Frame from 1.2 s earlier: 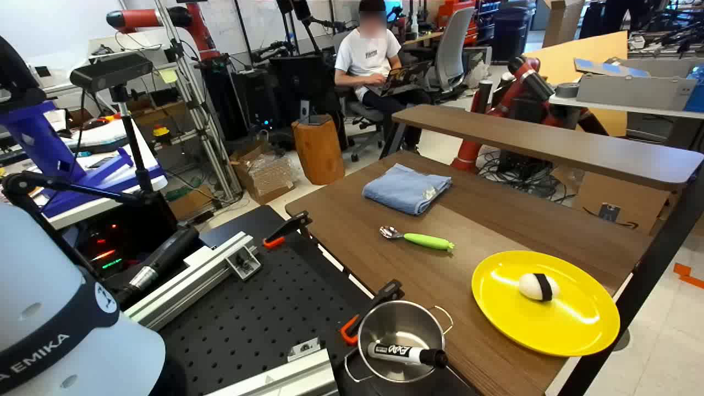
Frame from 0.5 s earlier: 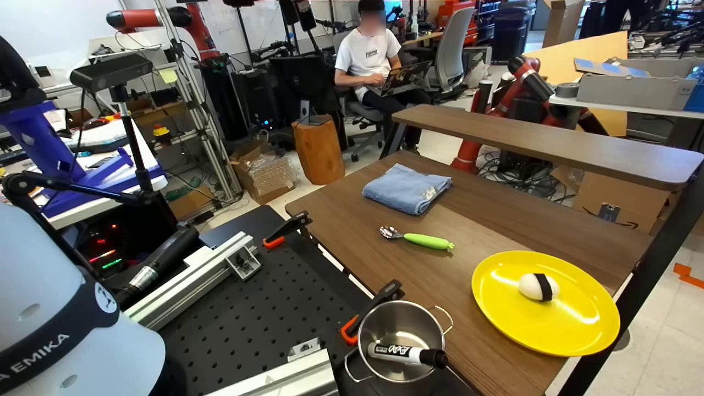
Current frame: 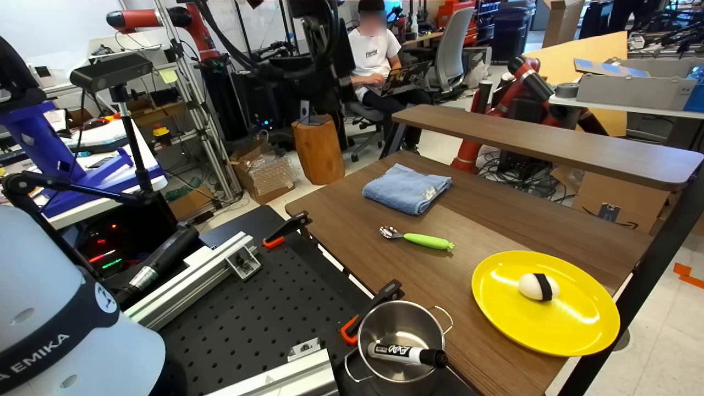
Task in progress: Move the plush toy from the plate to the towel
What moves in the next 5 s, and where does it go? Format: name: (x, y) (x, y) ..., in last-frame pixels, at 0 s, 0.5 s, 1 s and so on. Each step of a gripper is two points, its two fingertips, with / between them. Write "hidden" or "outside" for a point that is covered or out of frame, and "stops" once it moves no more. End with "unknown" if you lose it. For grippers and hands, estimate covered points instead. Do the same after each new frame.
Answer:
white plush toy with black band: (538, 287) (538, 287) (538, 287) (538, 287) (538, 287) (538, 287) (539, 287) (540, 287) (524, 259) (479, 190) (435, 135)
gripper: (350, 100)/(334, 88) (407, 172)/(388, 147) (461, 220)/(438, 187) (501, 266)/(476, 225) (528, 317)/(502, 267) (547, 317)/(519, 266) (545, 310)/(522, 268) (538, 303)/(529, 287) (535, 292)/(529, 282) (496, 225)/(491, 217) (422, 144)/(418, 139)

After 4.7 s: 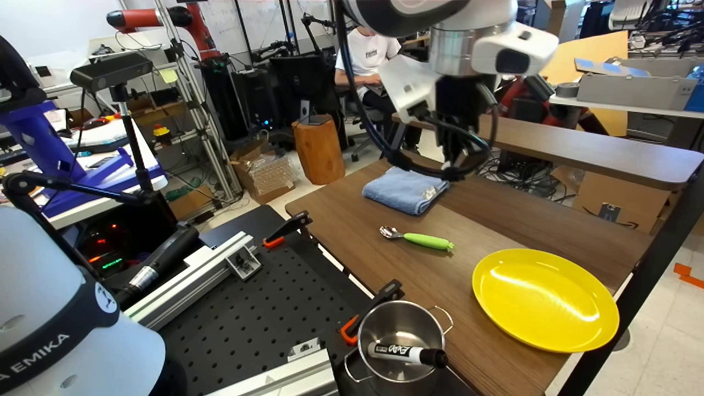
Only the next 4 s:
white plush toy with black band: (459, 157) (414, 116) (409, 117) (405, 142) (404, 168) (411, 175) stops
gripper: (456, 182)/(452, 176) (411, 126)/(407, 122) (408, 128)/(404, 125) (404, 151)/(401, 148) (404, 179)/(401, 176) (412, 182)/(405, 176) (418, 180)/(403, 168) (413, 172)/(398, 160) (401, 144)/(385, 134)

